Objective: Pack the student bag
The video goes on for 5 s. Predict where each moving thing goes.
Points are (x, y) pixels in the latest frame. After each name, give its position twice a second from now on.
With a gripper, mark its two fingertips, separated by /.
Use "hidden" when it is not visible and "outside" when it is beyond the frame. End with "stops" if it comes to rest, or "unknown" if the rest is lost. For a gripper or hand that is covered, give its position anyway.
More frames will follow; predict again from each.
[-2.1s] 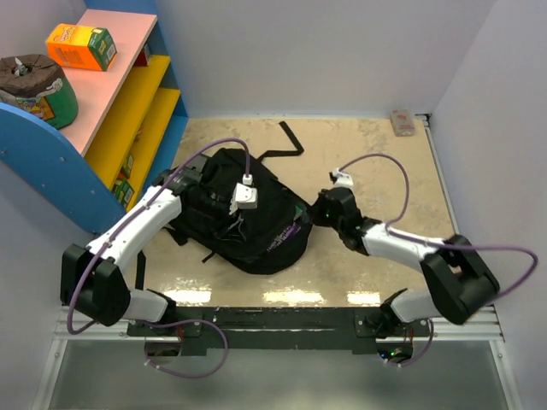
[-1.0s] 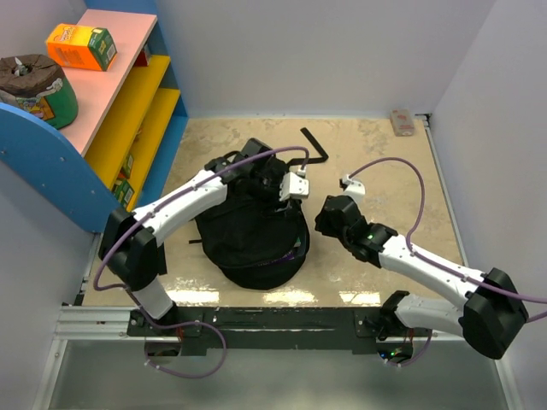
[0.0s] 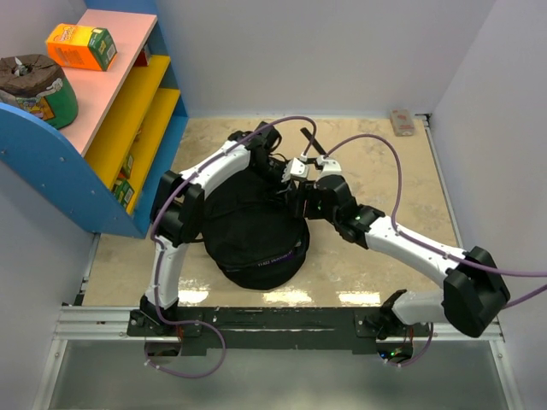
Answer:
robot's left gripper: (291, 192)/(287, 204) (288, 199)/(288, 201) (284, 203)/(284, 203) (265, 173)/(266, 185) (245, 176)/(248, 187) (248, 175)/(250, 189) (283, 173)/(278, 197) (305, 200)/(291, 222) (294, 215)/(294, 215) (295, 193)/(295, 193) (287, 179)/(287, 179)
robot's right gripper: (292, 204)/(307, 203) (288, 210)/(301, 207) (290, 202)/(302, 186) (288, 221)/(292, 204) (285, 231)/(286, 219) (283, 225)/(283, 225) (294, 224)/(294, 224) (293, 227)/(293, 227) (297, 224)/(297, 224) (295, 225)/(295, 225) (293, 221)/(293, 221)

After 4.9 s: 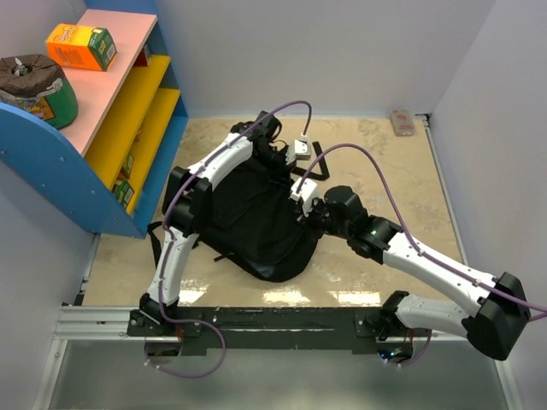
robot's left gripper: (290, 184)/(290, 184) (270, 169)/(270, 169) (276, 174)/(276, 174) (276, 174)/(276, 175) (274, 176)/(274, 176) (274, 172)/(276, 184) (291, 179)/(289, 194) (293, 173)/(291, 190) (294, 167)/(291, 190) (296, 182)/(295, 187) (288, 183)/(288, 184)
robot's right gripper: (295, 222)/(295, 222) (304, 185)/(307, 182) (288, 180)/(301, 177) (298, 196)/(308, 196) (294, 193)/(297, 193) (299, 192)/(299, 192) (301, 193)/(301, 193) (300, 194)/(300, 194) (299, 194)/(299, 194) (302, 193)/(302, 193) (311, 184)/(311, 184)

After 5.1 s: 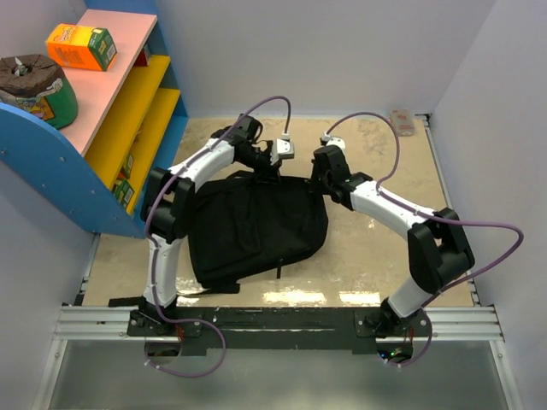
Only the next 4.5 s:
black backpack: (254, 226) (248, 238) (254, 238) (257, 237) (258, 237) (255, 239) (252, 241) (248, 244) (245, 248) (260, 212)
robot's left gripper: (280, 181)/(280, 182) (258, 189)/(259, 190) (279, 147)/(281, 170) (299, 167)/(299, 181) (298, 175)/(298, 175) (286, 170)/(286, 170) (266, 165)/(266, 165) (254, 175)/(254, 175) (260, 174)/(260, 174) (309, 158)/(310, 161)
robot's right gripper: (315, 183)/(315, 183) (310, 183)/(310, 183) (315, 176)/(315, 176) (313, 176)/(313, 176) (314, 176)/(314, 176) (321, 180)/(321, 180) (331, 193)/(331, 193) (330, 208)/(330, 208) (314, 228)/(314, 228) (307, 229)/(318, 229)

